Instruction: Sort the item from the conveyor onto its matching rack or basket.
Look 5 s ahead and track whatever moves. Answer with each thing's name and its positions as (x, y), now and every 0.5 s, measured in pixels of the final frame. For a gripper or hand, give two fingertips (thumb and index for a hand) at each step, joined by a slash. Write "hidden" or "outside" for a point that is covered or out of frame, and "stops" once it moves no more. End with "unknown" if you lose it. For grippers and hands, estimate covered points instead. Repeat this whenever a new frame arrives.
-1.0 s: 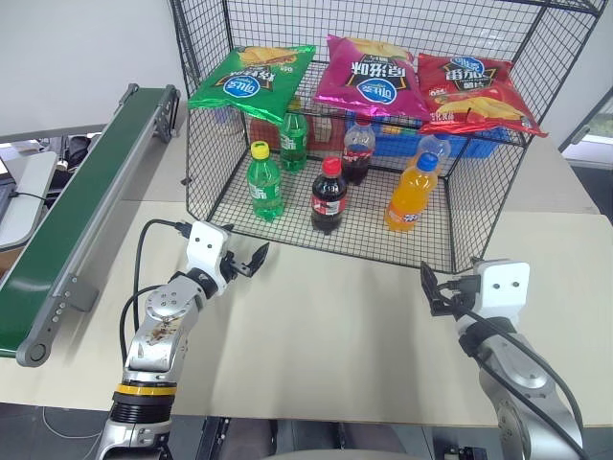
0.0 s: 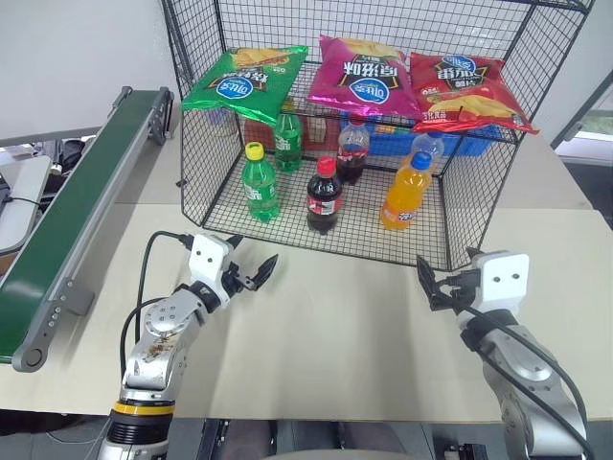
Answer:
green chip bag: (249, 80) (249, 80) (79, 50) (92, 72) (118, 128) (98, 158) (79, 192) (63, 220) (56, 230) (50, 240) (77, 175)
left gripper: (242, 236)/(278, 254) (241, 236)/(277, 254) (239, 237)/(275, 256) (237, 237)/(272, 256) (206, 220)/(242, 234) (110, 195)/(131, 220) (30, 215)/(25, 261) (21, 243)/(21, 277) (22, 248)/(21, 269) (23, 252)/(21, 261) (69, 144)/(69, 154)
right gripper: (418, 255)/(467, 248) (416, 249)/(466, 241) (413, 250)/(463, 241) (411, 248)/(460, 240) (391, 241)/(437, 224) (331, 215)/(364, 177) (274, 196)/(296, 144) (261, 205)/(281, 151) (262, 202)/(283, 148) (262, 198)/(284, 146) (284, 181)/(310, 132)
human hand: outside (233, 68)/(254, 120) (17, 5)/(10, 19) (74, 66)/(71, 83) (103, 117)/(102, 144) outside outside outside outside outside outside

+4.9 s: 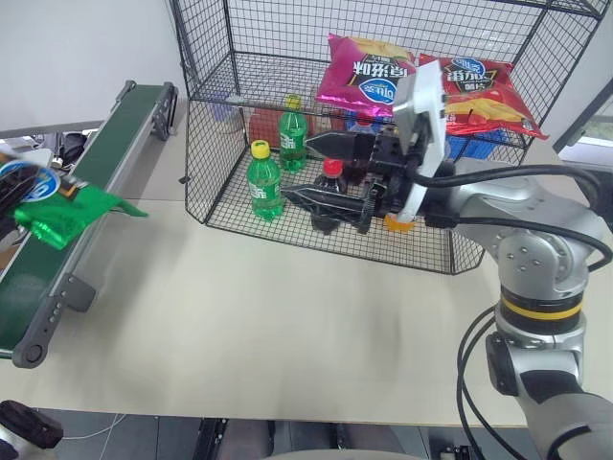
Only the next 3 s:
green chip bag: (53, 199) (175, 77) (262, 50) (246, 66) (248, 90) (253, 84) (256, 84)
left gripper: (40, 171)/(40, 180) (184, 36)/(182, 48) (247, 2)/(249, 11) (239, 29)/(241, 39) (235, 70)/(236, 79) (242, 64)/(242, 74) (246, 55)/(246, 72)
right gripper: (281, 191)/(305, 143) (299, 141)/(330, 87) (327, 103)/(378, 57) (326, 103)/(380, 59) (319, 111)/(372, 65) (325, 115)/(380, 68) (333, 111)/(388, 65)

